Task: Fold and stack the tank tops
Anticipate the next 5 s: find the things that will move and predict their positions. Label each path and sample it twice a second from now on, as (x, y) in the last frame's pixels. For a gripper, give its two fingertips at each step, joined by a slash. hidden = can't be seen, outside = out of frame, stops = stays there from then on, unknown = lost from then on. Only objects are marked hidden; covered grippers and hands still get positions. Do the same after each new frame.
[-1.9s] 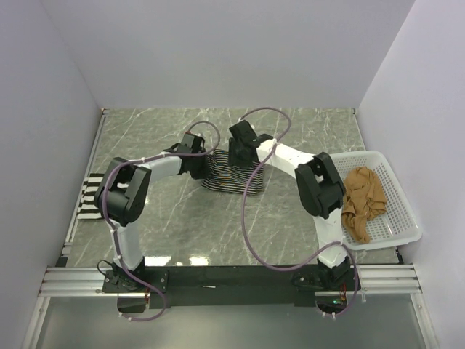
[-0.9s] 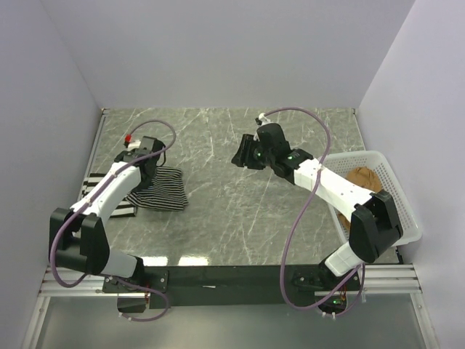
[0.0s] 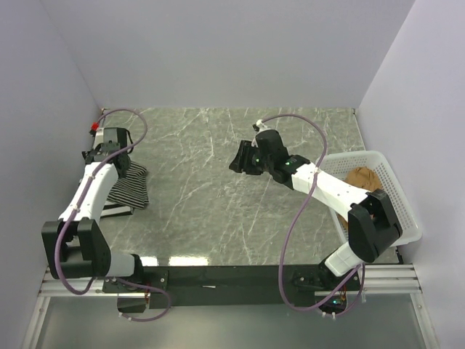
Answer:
thin-striped black and white tank top: (122, 185) (118, 184) (114, 186) (110, 188) stops
brown tank top: (363, 201) (363, 201) (363, 201) (363, 201) (363, 201) (362, 201) (362, 201) (362, 176) (295, 148) (243, 199) (240, 204)
robot's left gripper: (96, 178)/(96, 178) (87, 185)/(87, 185) (83, 197)/(87, 195) (74, 192)/(91, 171) (161, 170)/(184, 161) (203, 179)/(225, 180) (208, 179)/(230, 179) (210, 172)/(230, 173) (198, 155)/(219, 153) (194, 192)/(212, 188) (206, 227)/(223, 225)
robot's right gripper: (230, 167)/(239, 168) (230, 168)/(239, 169) (230, 168)/(239, 169) (234, 169)/(244, 170) (292, 149)/(304, 156) (355, 170)/(364, 186) (357, 188)/(363, 200) (368, 164)/(368, 164) (311, 113)/(312, 114) (267, 167)/(278, 170) (259, 224)/(268, 225)

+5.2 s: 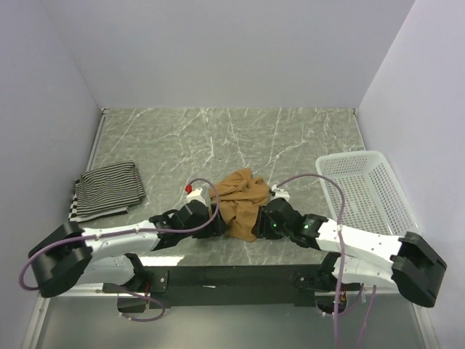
brown tank top: (240, 204) (240, 201) (244, 192) (250, 181) (251, 182) (221, 174) stops
robot's left gripper: (211, 229)/(228, 227) (224, 219)/(224, 219) (218, 178)/(218, 178) (215, 173)/(215, 173) (225, 172)/(225, 172) (180, 184)/(186, 176) (197, 181)/(206, 176) (212, 192)/(223, 188) (214, 193)/(214, 193) (198, 186)/(199, 186) (212, 196)/(222, 191)
robot's right gripper: (252, 231)/(261, 232) (256, 222)/(256, 222) (271, 171)/(271, 171) (287, 152)/(287, 152) (289, 117)/(289, 117) (227, 123)/(236, 124) (259, 169)/(267, 171) (243, 206)/(251, 208) (245, 198)/(245, 198) (263, 189)/(263, 189) (248, 202)/(253, 203)

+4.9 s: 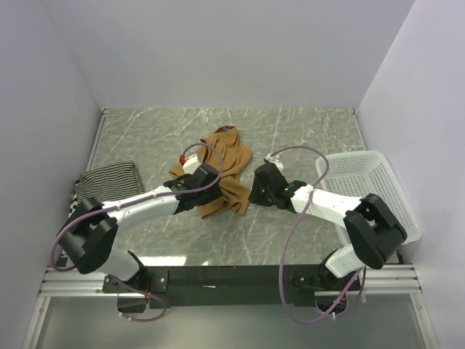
brown tank top: (219, 172) (219, 172) (225, 177) (230, 186) (230, 187) (230, 187) (230, 187) (230, 187) (237, 183) (252, 176) (247, 149)
robot's left gripper: (209, 196)/(220, 191) (217, 197)/(219, 196) (191, 185)/(191, 185) (179, 228)/(181, 226) (176, 228)/(184, 221) (174, 230)/(182, 224) (178, 229)/(184, 225) (184, 227)/(184, 227) (184, 187)/(184, 187) (149, 135)/(149, 135) (169, 96)/(169, 96)
robot's right gripper: (250, 198)/(256, 199) (246, 203)/(247, 203) (270, 193)/(270, 193) (281, 202)/(287, 203) (282, 209)/(289, 211) (282, 209)/(288, 210) (280, 206)/(285, 207) (282, 205)/(282, 205) (286, 176)/(286, 176) (345, 123)/(345, 123) (306, 88)/(306, 88)

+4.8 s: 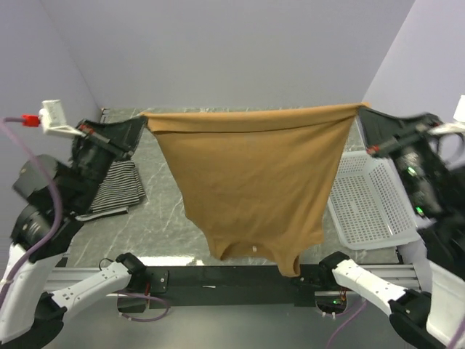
brown tank top: (254, 177) (239, 116) (230, 114) (232, 165) (232, 183) stops
robot's left gripper: (146, 115)/(146, 115) (170, 59)/(170, 59) (164, 106)/(164, 106) (178, 211)/(178, 211) (176, 222)/(179, 215) (173, 190)/(178, 183) (145, 132)/(151, 126) (145, 134)/(151, 128) (153, 144)/(157, 139) (176, 165)/(182, 158) (182, 169)/(186, 165)
robot's right gripper: (356, 102)/(356, 102) (288, 57)/(288, 57) (295, 112)/(295, 112) (290, 220)/(290, 220) (293, 217)/(297, 219) (260, 218)/(266, 219) (183, 231)/(188, 230) (178, 233)/(183, 233) (180, 236)/(180, 236) (194, 240)/(194, 240) (196, 240)/(196, 240)

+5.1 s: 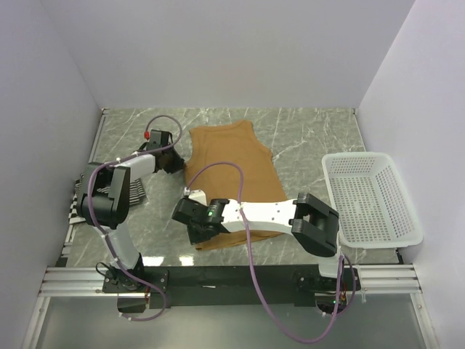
brown tank top: (232, 186) (230, 186) (222, 187) (229, 186) (230, 186) (231, 186) stops
robot's left gripper: (183, 167)/(186, 165) (179, 163)/(179, 163) (170, 160)/(170, 160) (193, 152)/(193, 152) (206, 154)/(206, 154) (209, 158)/(209, 158) (210, 158)/(210, 158) (211, 156)/(211, 156) (217, 157)/(217, 157) (218, 160)/(223, 157) (206, 143)/(208, 142)
robot's right gripper: (195, 240)/(195, 240) (184, 240)/(184, 240) (182, 236)/(182, 236) (210, 234)/(210, 234) (219, 239)/(219, 239) (223, 241)/(223, 241) (225, 240)/(225, 240) (229, 241)/(229, 241) (233, 243)/(233, 243) (242, 239)/(246, 240) (224, 227)/(229, 226)

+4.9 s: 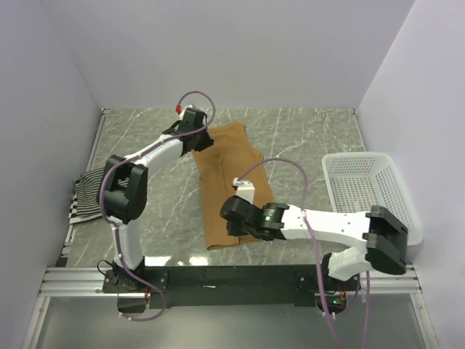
brown tank top: (235, 187) (233, 186) (228, 187) (222, 188) (222, 188) (222, 188) (222, 188) (223, 188) (228, 189) stops
robot's left gripper: (209, 145)/(212, 143) (199, 156)/(199, 156) (201, 147)/(201, 147) (198, 137)/(205, 133) (218, 151)/(223, 149) (242, 208)/(247, 208) (249, 232)/(258, 234) (256, 239)/(261, 242) (256, 248)/(256, 248) (246, 240)/(246, 240) (224, 237)/(224, 237)
robot's right gripper: (228, 227)/(232, 227) (219, 235)/(223, 234) (192, 240)/(195, 238) (181, 225)/(188, 223) (252, 172)/(259, 174) (256, 166)/(262, 168) (260, 168)/(260, 168) (261, 169)/(261, 169) (269, 172)/(269, 172) (269, 166)/(269, 166) (247, 160)/(247, 160)

